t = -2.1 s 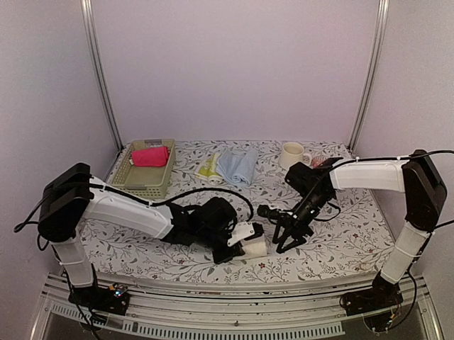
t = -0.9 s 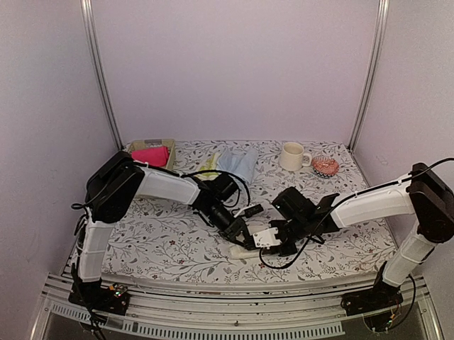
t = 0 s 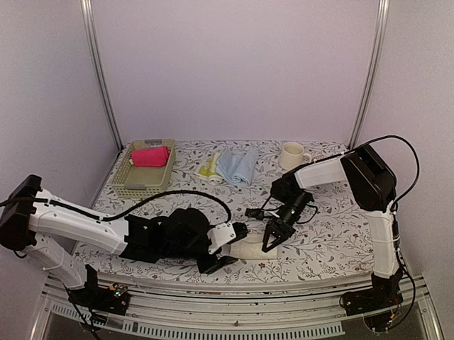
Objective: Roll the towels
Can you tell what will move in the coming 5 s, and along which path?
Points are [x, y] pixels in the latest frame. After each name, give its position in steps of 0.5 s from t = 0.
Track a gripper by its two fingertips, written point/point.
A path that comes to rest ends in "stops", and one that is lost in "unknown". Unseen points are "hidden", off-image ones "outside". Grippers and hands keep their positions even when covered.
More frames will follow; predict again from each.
cream towel: [254, 248] hidden hidden hidden [256, 249] [257, 251] [252, 249] [247, 247] [245, 248] [243, 242] [243, 242]
robot's left gripper: [230, 242]/[236, 261] [253, 244]/[253, 265] [263, 244]/[262, 259] [264, 246]/[264, 253] [259, 253]/[259, 258] [263, 253]/[264, 256] [262, 253]/[264, 255] [251, 245]/[254, 248] [221, 219]/[227, 226] [217, 240]/[222, 255] [239, 240]/[241, 256]
robot's right gripper: [265, 251]/[265, 251] [266, 252]/[265, 253] [267, 249]/[267, 252] [289, 218]/[288, 214] [299, 204]/[301, 184] [284, 264]/[278, 246] [275, 265]/[270, 243] [262, 249]/[261, 242] [260, 250]/[259, 244] [257, 243]/[256, 238] [255, 246]/[255, 242]

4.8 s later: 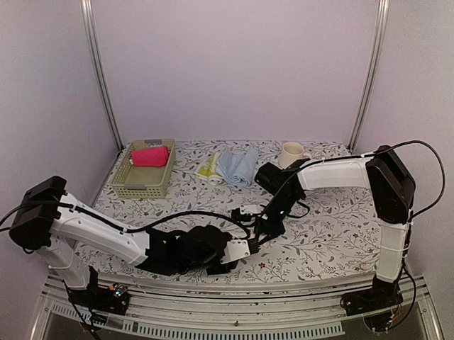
cream towel: [243, 242] hidden hidden [206, 175] [178, 165] [153, 163] [147, 163] [149, 166] stops
robot's left gripper: [235, 240]/[239, 256] [242, 239]/[243, 255] [246, 237]/[246, 240] [225, 199]/[225, 203] [171, 158]/[172, 161] [145, 160]/[146, 163] [141, 160]/[142, 163] [147, 165]/[148, 168] [147, 164]/[150, 172] [145, 163]/[149, 175] [141, 164]/[145, 176]
robot's right gripper: [256, 244]/[255, 240] [256, 245]/[256, 241] [258, 241]/[258, 238] [284, 198]/[280, 184] [294, 220]/[291, 208] [293, 223]/[290, 212] [294, 228]/[290, 217] [291, 231]/[288, 222] stops

